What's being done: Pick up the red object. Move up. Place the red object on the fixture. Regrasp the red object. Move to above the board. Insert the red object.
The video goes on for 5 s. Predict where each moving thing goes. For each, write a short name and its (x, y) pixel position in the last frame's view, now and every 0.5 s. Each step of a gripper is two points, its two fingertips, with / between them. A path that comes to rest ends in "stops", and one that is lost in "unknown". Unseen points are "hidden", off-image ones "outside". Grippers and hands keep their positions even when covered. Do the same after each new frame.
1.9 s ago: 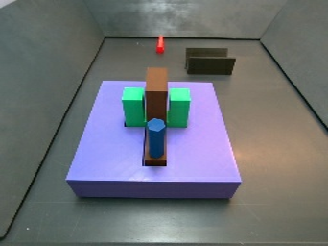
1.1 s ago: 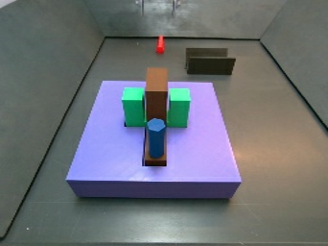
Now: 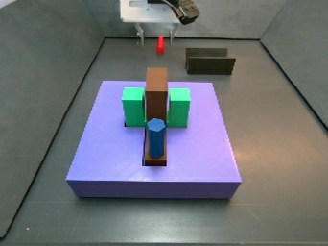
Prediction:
red peg: (160, 45) (160, 45) (160, 45) (158, 43) (156, 43) (155, 43) (157, 43) (157, 27) (175, 22) (186, 25) (196, 28)
gripper: (170, 44)/(144, 43) (171, 49)/(146, 48) (171, 50)/(146, 49) (164, 50)/(153, 50) (161, 48)/(150, 48) (160, 49)/(149, 48) (162, 48)/(150, 48) (163, 33)/(150, 33) (182, 27)/(168, 27) (200, 25)/(185, 26) (212, 23)/(197, 24)

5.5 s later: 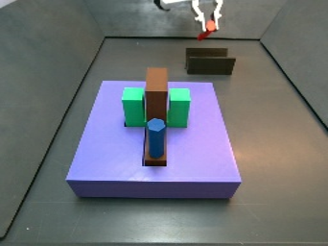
red peg: (207, 30) (209, 41) (210, 52) stops
gripper: (217, 29)/(202, 32) (221, 44)/(206, 48) (219, 49)/(205, 53) (230, 43)/(197, 52) (232, 38)/(197, 45) (234, 36)/(199, 41) (237, 33)/(202, 38) (235, 32)/(200, 37) (232, 34)/(197, 39) (231, 42)/(197, 47) (228, 48)/(195, 53)

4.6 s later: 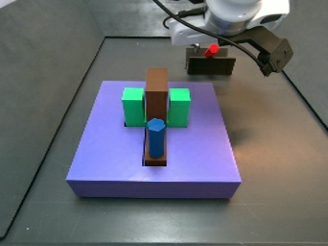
red peg: (211, 53) (211, 53) (211, 53) (210, 53) (210, 52) (213, 35) (219, 2) hidden hidden hidden hidden
gripper: (230, 43)/(197, 49) (228, 49)/(195, 54) (219, 52)/(204, 54) (220, 49)/(205, 51) (218, 51)/(203, 53) (218, 45)/(203, 47) outside outside outside outside outside

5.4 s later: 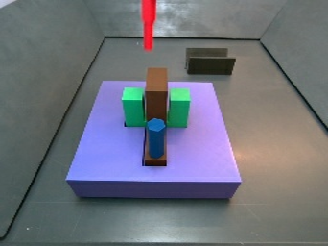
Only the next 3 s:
red peg: (149, 18) (157, 52) (160, 62) (160, 66) (157, 69) (154, 73) (156, 81)
gripper: outside (168, 42)/(145, 41) (167, 48)/(145, 48) (171, 54)/(150, 54) (167, 56)/(147, 56) (164, 61)/(143, 61) (166, 71)/(146, 71)

